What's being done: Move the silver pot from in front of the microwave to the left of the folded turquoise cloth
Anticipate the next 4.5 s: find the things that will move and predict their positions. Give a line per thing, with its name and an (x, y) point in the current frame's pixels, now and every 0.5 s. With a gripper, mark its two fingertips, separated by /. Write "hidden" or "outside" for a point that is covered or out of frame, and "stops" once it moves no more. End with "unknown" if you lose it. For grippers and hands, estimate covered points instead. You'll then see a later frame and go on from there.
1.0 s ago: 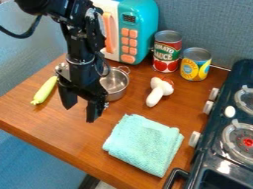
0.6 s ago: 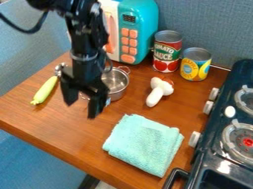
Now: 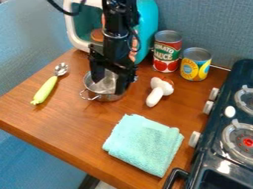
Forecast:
silver pot: (106, 84) (106, 84) (106, 84) (104, 87) (101, 87) (79, 89) (61, 109) (62, 111) (66, 109) (68, 111)
black robot gripper: (97, 81)/(119, 94) (106, 84)/(126, 95) (111, 93)/(126, 103) (116, 94)/(122, 99) (113, 92)/(118, 95) (93, 96)/(98, 99) (75, 118)/(80, 122) (75, 124)/(80, 129) (77, 112)/(87, 118) (72, 81)/(93, 92)

